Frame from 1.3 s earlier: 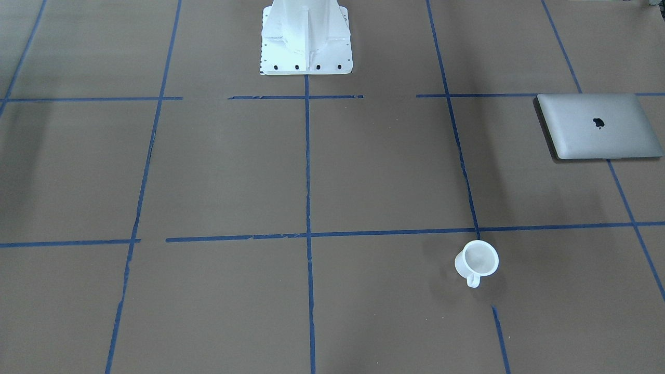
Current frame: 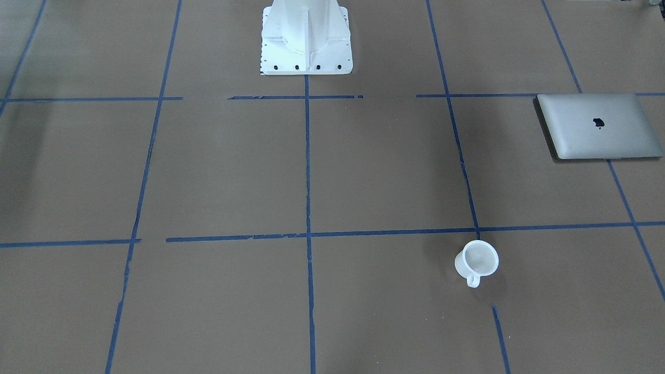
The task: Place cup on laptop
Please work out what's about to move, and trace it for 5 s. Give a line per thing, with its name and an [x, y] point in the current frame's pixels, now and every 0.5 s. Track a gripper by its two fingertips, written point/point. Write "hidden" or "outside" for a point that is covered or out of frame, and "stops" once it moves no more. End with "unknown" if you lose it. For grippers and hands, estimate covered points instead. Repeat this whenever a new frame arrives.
white cup: [477, 261] [477, 261] [477, 261] [477, 261] [477, 261] [496, 255] [522, 247] [547, 239] [575, 201] [604, 147] [627, 102]
robot's left gripper: outside outside/[631, 219] [603, 276]/[557, 270] [531, 287]/[488, 284] [494, 283]/[455, 279] [483, 281]/[458, 278] [492, 290]/[485, 290] [537, 284]/[530, 283] [617, 208]/[609, 207] [635, 131]/[628, 131] [636, 122]/[630, 122]

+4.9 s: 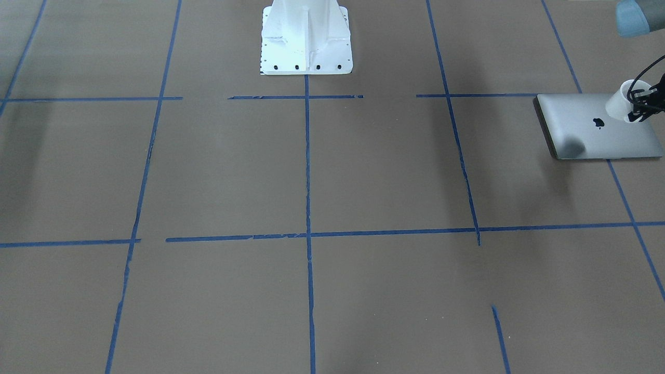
white cup: [629, 101] [619, 108] [610, 114] stops
robot's left gripper: [636, 120]/[630, 120] [637, 131]/[631, 131] [616, 131]/[611, 131] [610, 131]/[604, 131] [628, 130]/[600, 129] outside/[658, 113] outside stops

